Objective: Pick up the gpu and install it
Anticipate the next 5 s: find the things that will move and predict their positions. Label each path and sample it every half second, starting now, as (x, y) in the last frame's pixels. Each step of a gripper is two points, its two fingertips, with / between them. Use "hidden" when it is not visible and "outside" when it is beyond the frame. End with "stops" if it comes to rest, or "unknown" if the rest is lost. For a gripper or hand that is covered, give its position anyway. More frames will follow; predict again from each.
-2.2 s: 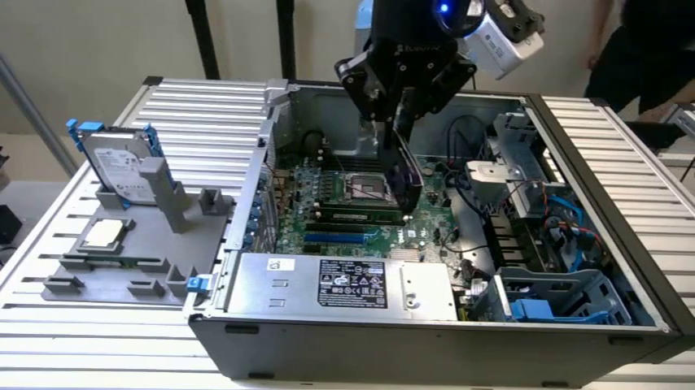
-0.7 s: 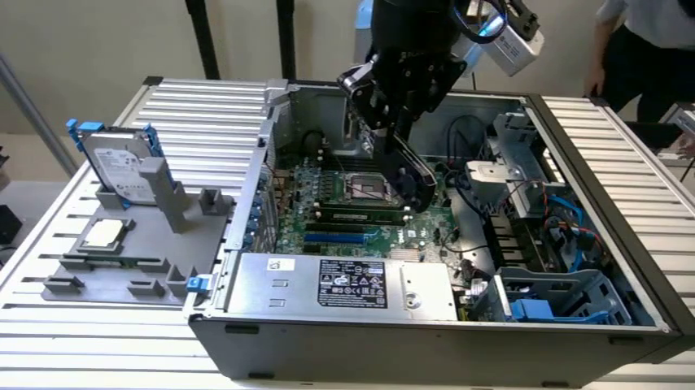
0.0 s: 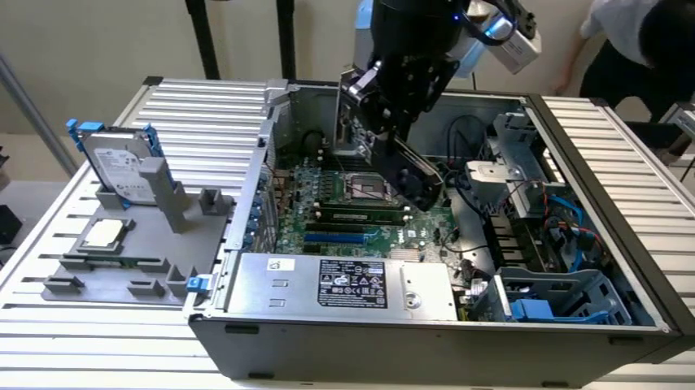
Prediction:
black graphics card: (393, 160) (392, 160) (390, 161) (388, 162) (387, 163) (385, 165) (383, 168) (382, 171) (380, 173) (379, 175) (377, 179)
gripper: (390, 149)/(390, 149) (389, 150)/(389, 150) (389, 152)/(389, 152) (389, 155)/(389, 155) (389, 158)/(389, 158) (389, 161)/(389, 161) (388, 164)/(388, 164) (387, 166)/(387, 166) (386, 169)/(386, 169) (385, 173)/(385, 173) (384, 177)/(384, 177)

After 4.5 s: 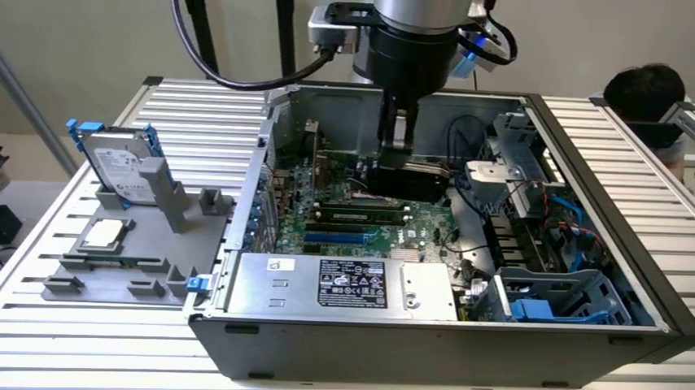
black graphics card: (379, 175) (377, 179) (366, 183) (350, 188) (344, 194) (339, 199) (337, 202) (335, 205) (333, 209) stops
gripper: (385, 173)/(385, 173) (384, 177)/(384, 177) (371, 181)/(371, 181) (354, 186)/(354, 186) (347, 191)/(347, 191) (345, 196)/(345, 196) (344, 201)/(344, 201) (343, 204)/(343, 204) (341, 208)/(341, 208) stops

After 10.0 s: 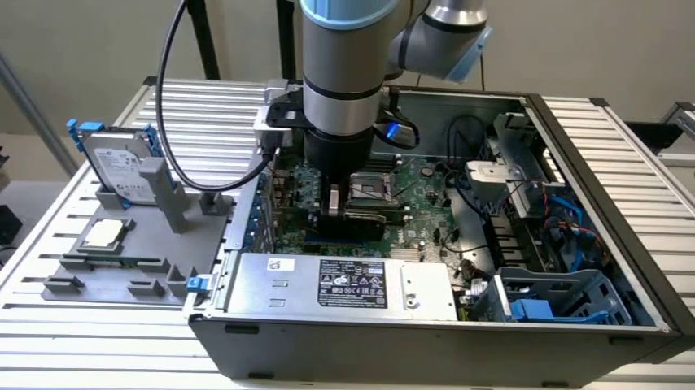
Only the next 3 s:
gripper: (332, 222)/(332, 222) (332, 222)/(332, 222) (331, 222)/(331, 222) (331, 223)/(331, 223) (331, 223)/(331, 223) (332, 189)/(330, 238) (332, 178)/(330, 227)

